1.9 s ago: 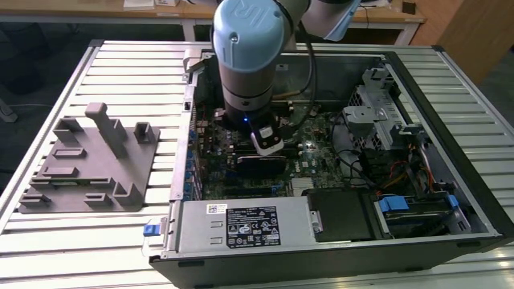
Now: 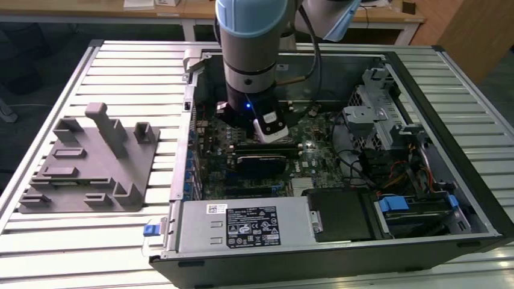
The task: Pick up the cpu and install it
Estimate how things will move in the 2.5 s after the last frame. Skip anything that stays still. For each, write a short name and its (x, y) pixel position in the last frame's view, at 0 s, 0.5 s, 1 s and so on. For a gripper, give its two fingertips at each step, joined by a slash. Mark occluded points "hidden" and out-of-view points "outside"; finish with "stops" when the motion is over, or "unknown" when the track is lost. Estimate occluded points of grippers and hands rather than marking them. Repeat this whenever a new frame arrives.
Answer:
square CPU chip: (249, 137) (252, 134) (254, 131) (257, 128) (262, 126) (266, 125)
gripper: (250, 135)/(249, 135) (253, 133)/(252, 133) (255, 130)/(254, 130) (257, 128)/(257, 128) (261, 126)/(261, 126) (267, 125)/(267, 125)

